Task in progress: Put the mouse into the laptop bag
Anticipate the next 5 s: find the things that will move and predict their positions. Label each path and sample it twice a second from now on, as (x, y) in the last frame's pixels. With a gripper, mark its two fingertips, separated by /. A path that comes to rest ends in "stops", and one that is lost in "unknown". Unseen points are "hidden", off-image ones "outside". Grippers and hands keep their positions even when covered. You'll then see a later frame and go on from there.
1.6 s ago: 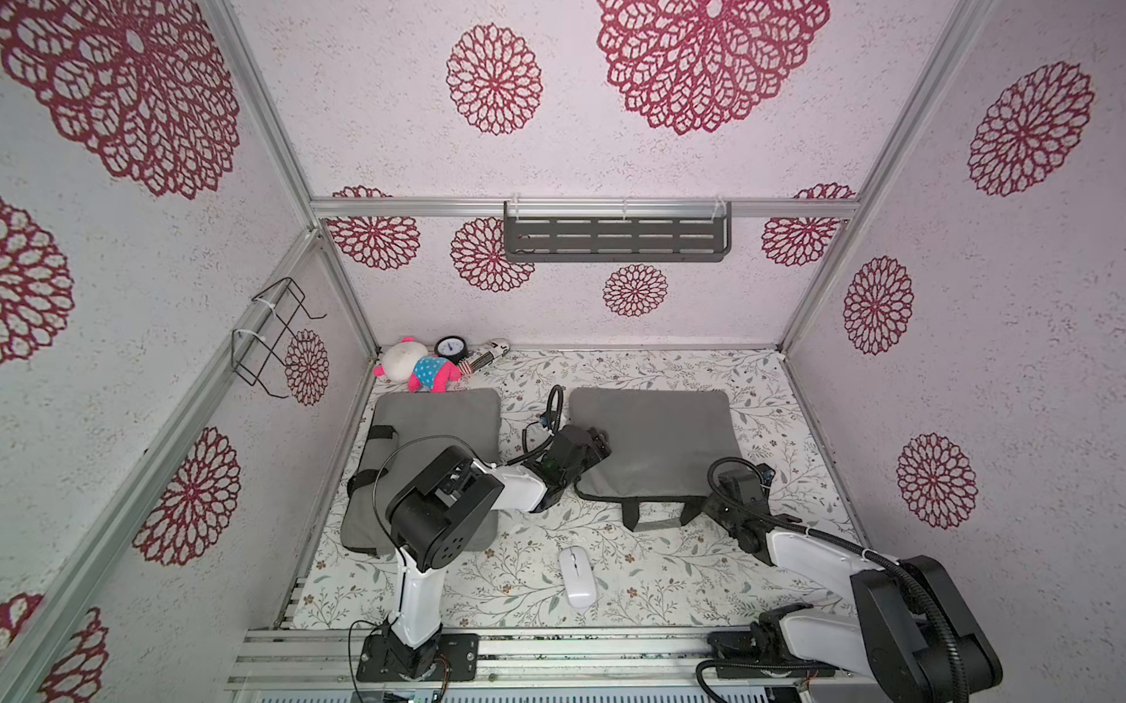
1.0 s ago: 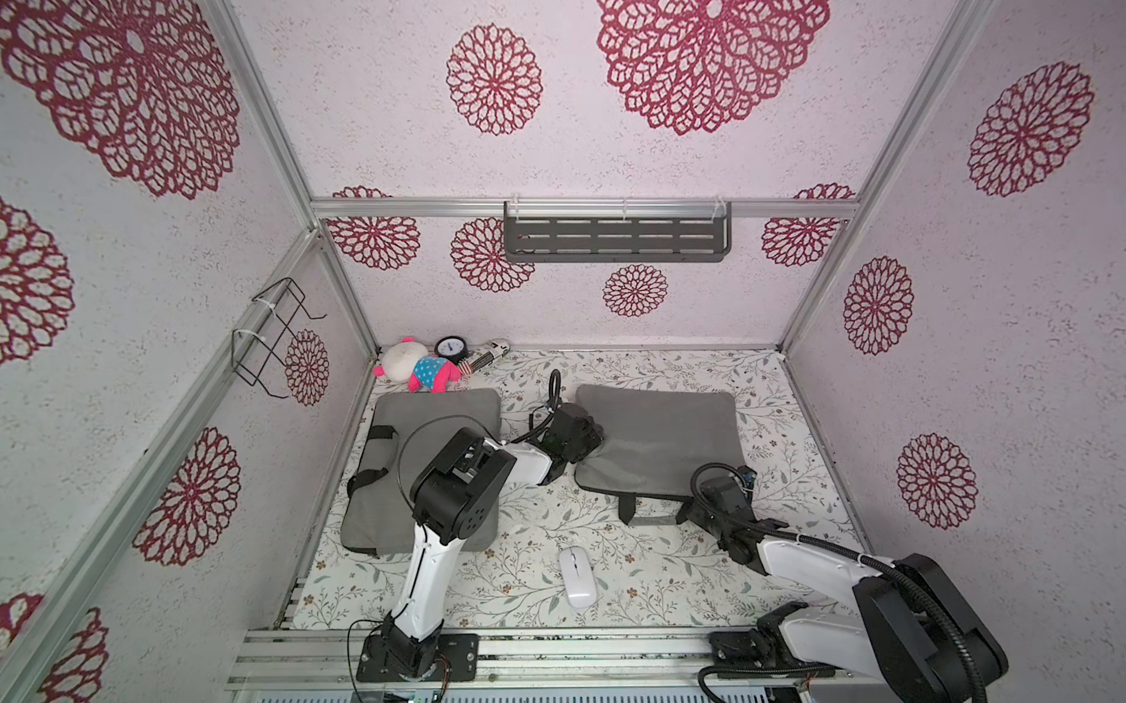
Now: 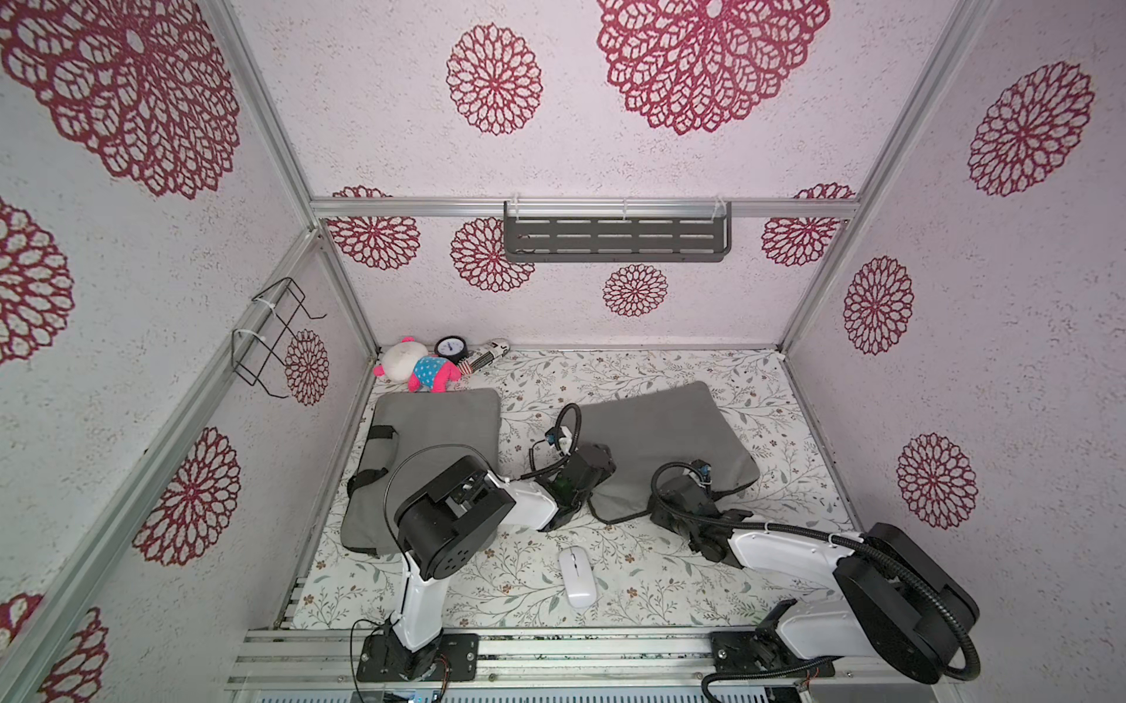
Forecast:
grey laptop bag: (663, 448) (666, 446) (668, 445) (670, 443) (669, 442) (669, 441) (669, 441) (660, 441) (648, 438) (639, 434) (642, 431)
robot's left gripper: (590, 463)/(609, 450) (577, 448)/(601, 426) (597, 439)/(600, 436) (593, 435)/(597, 432) (587, 465)/(603, 452) (564, 455)/(586, 430) (578, 443)/(580, 441) (575, 443)/(577, 441) (565, 462)/(568, 460) (564, 485)/(589, 464) (558, 475)/(582, 450)
robot's right gripper: (664, 505)/(666, 506) (701, 504)/(702, 505) (692, 506)/(693, 507) (643, 509)/(645, 510) (666, 512)/(667, 512) (683, 508)/(685, 509) (671, 518)/(672, 518) (639, 531)/(640, 531) (653, 528)/(655, 529) (683, 518)/(684, 519) (685, 521)/(686, 522)

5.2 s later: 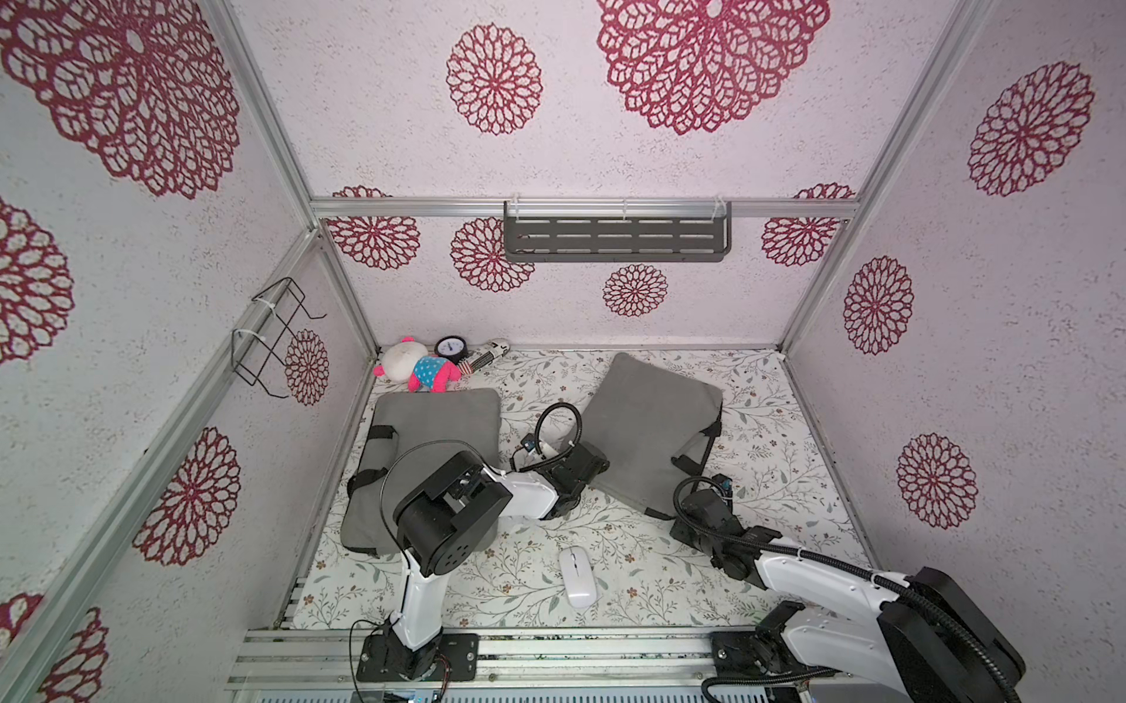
robot's left gripper: (564, 466)/(572, 458) (569, 460)/(571, 458) (568, 460)/(571, 457) (536, 463)/(566, 434) (471, 479)/(503, 448) (447, 503)/(480, 472) (452, 504)/(485, 473) (459, 502)/(493, 472) (476, 481)/(510, 454) (541, 436)/(580, 421) (622, 430)/(664, 429)
robot's right gripper: (683, 521)/(685, 522) (655, 526)/(657, 527) (642, 516)/(644, 516) (606, 522)/(636, 522) (564, 546)/(598, 536) (555, 559)/(586, 548) (561, 573)/(595, 558) (568, 578)/(593, 568) (598, 549)/(625, 543) (668, 480)/(694, 488) (735, 493)/(758, 509)

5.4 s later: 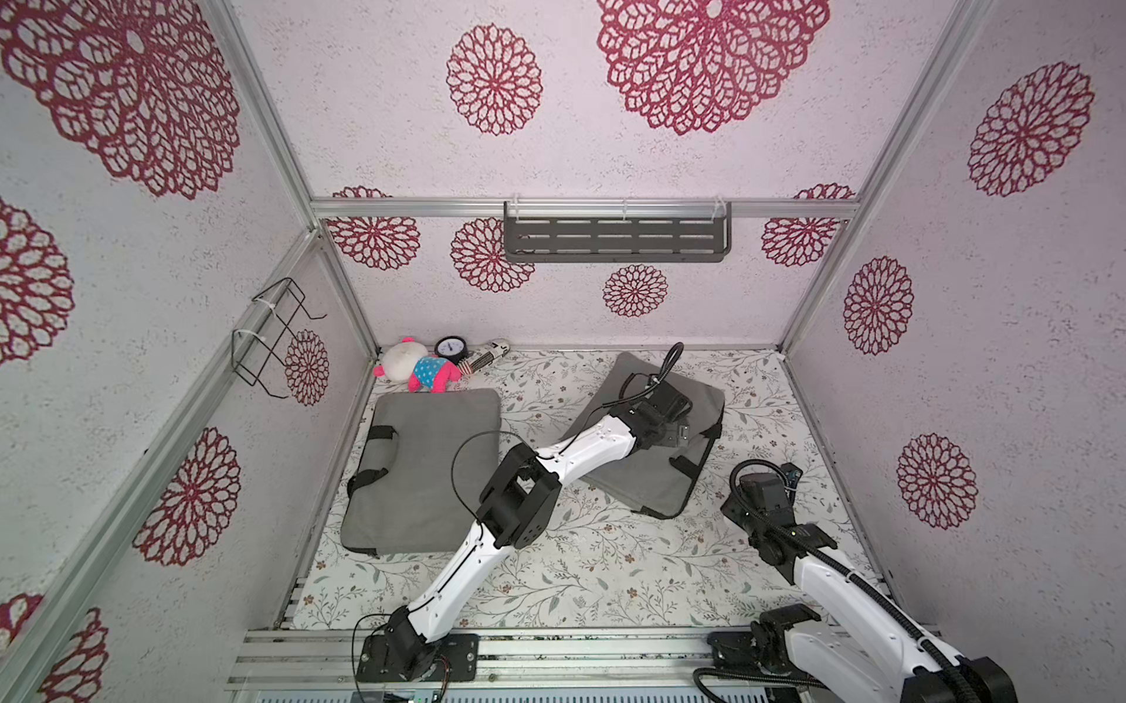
white computer mouse: hidden hidden hidden hidden (737, 499) (728, 467) (717, 440) (711, 437) (705, 434) (700, 429) hidden
robot's left gripper: (641, 427)/(683, 430) (655, 434)/(695, 442) (662, 439)/(696, 453) (681, 451)/(682, 451) (678, 404)/(679, 404) (677, 401)/(679, 402) (678, 402)/(680, 402) (678, 402)/(680, 402) (677, 401)/(678, 401) (676, 402)/(678, 403) (657, 402)/(685, 404)
robot's right gripper: (734, 494)/(757, 511) (730, 492)/(753, 508) (730, 491)/(752, 508) (732, 481)/(752, 498) (733, 474)/(750, 493) (725, 440)/(739, 458) (713, 417)/(726, 434) (707, 416)/(719, 433) (700, 408)/(717, 429) (703, 409)/(717, 425) (706, 413)/(730, 439)

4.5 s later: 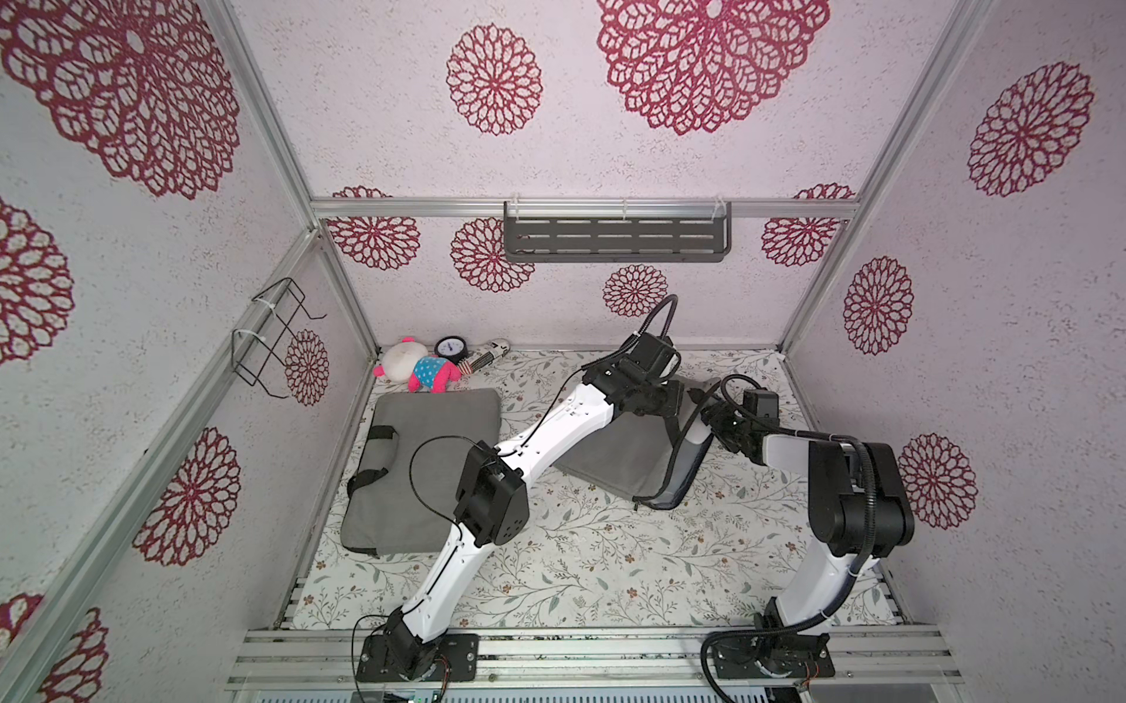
robot's left gripper: (676, 402)/(678, 402) (661, 402)/(685, 404) (597, 407)/(641, 410) (563, 449)/(604, 444) (554, 463)/(592, 450) stops
robot's right gripper: (704, 409)/(717, 425) (704, 411)/(727, 436) (719, 432)/(750, 460) (634, 476)/(669, 486) (643, 476)/(666, 484) (627, 461)/(664, 476) (626, 476)/(663, 489) (619, 486)/(657, 499) (616, 493)/(654, 504) (610, 498)/(643, 506) (621, 489)/(642, 493)

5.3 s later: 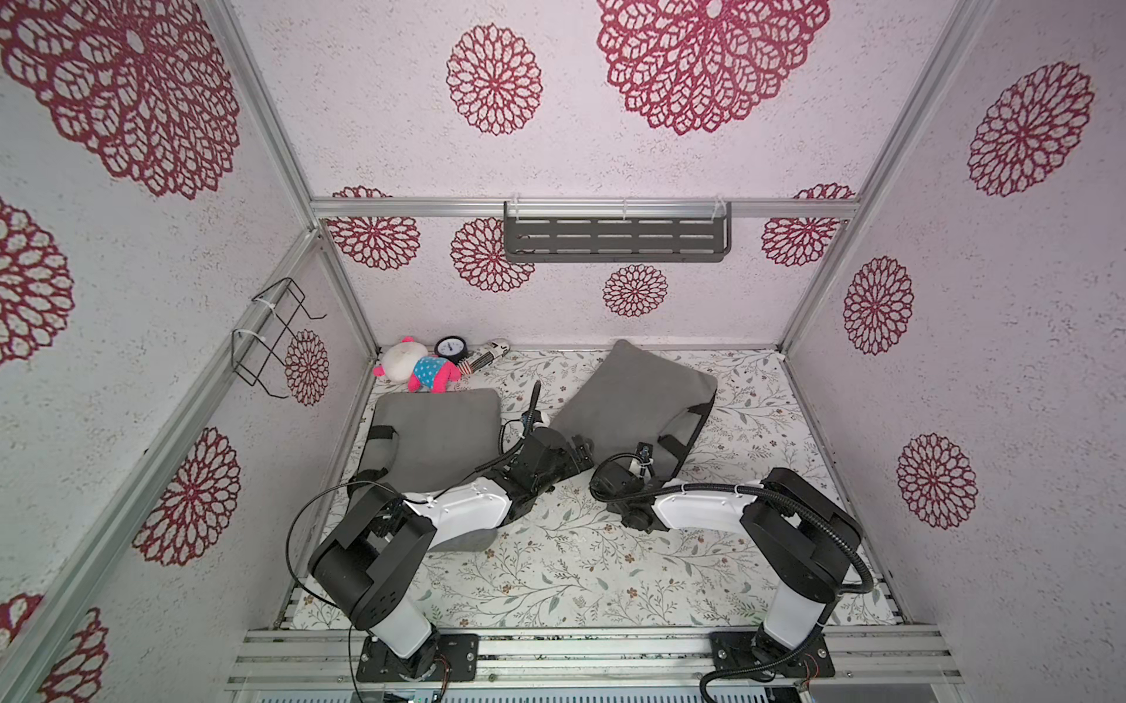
robot's left gripper: (557, 459)/(591, 443) (559, 462)/(593, 446) (572, 466)/(604, 449) (590, 459)/(605, 451) (592, 456)/(596, 454) (587, 462)/(618, 445) (586, 462)/(617, 445) (590, 463)/(605, 454) (583, 458)/(586, 455) (563, 470)/(591, 451) (609, 483)/(634, 468)
robot's right gripper: (628, 492)/(636, 494) (629, 494)/(633, 495) (619, 502)/(624, 503) (619, 502)/(624, 503) (622, 504)/(627, 505) (625, 503)/(630, 503) (619, 504)/(630, 505) (630, 508)/(631, 508) (651, 513)/(653, 513) (648, 512)/(649, 512) (630, 513)/(631, 513)

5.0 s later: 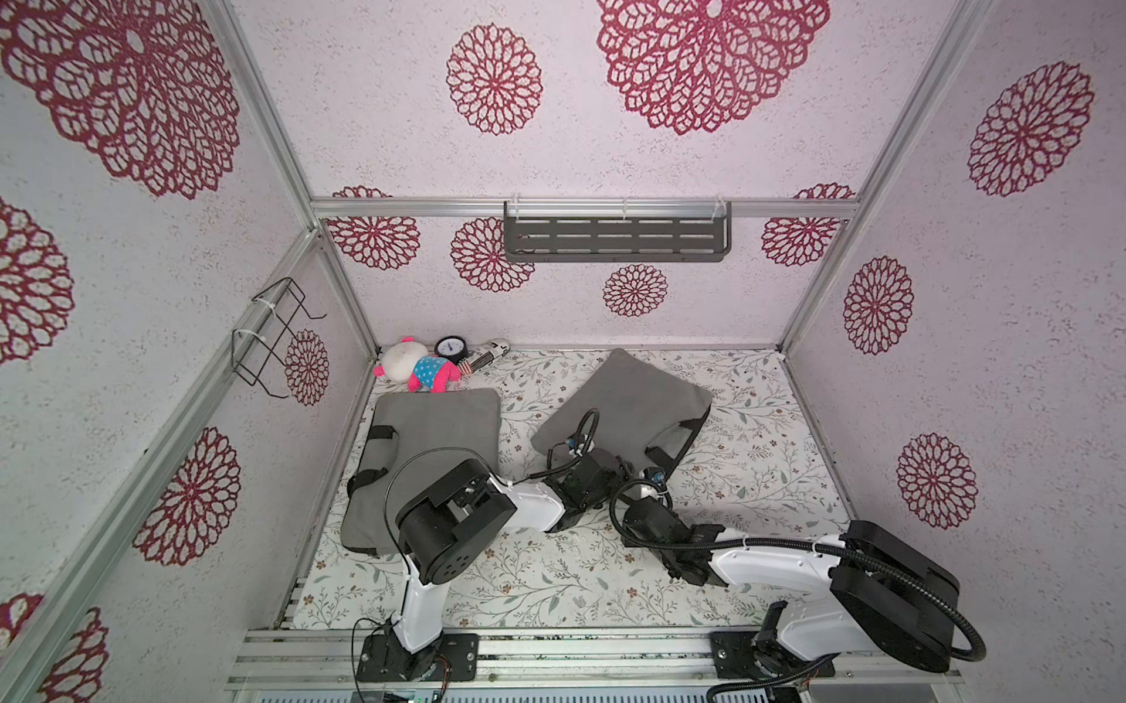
grey laptop bag: (623, 424) (617, 424) (605, 420) (598, 420) (597, 420) (596, 420) (597, 423) (601, 429) (607, 437) (640, 428) (640, 431)
robot's left gripper: (609, 483)/(634, 468) (602, 477)/(606, 475) (593, 470)/(597, 467) (575, 472)/(584, 467) (577, 497)/(608, 477) (594, 488)/(596, 486) (595, 486)/(598, 484) (578, 485)/(582, 484) (548, 477)/(551, 475) (556, 444)/(569, 437) (533, 425)/(569, 403)
robot's right gripper: (630, 513)/(631, 513) (640, 508)/(642, 508) (631, 493)/(633, 494) (618, 496)/(619, 496) (607, 496)/(609, 496) (612, 500)/(613, 499) (642, 481)/(643, 481) (659, 476)/(660, 477) (701, 489)/(702, 489) (716, 495)/(717, 496) (689, 508)/(691, 509)

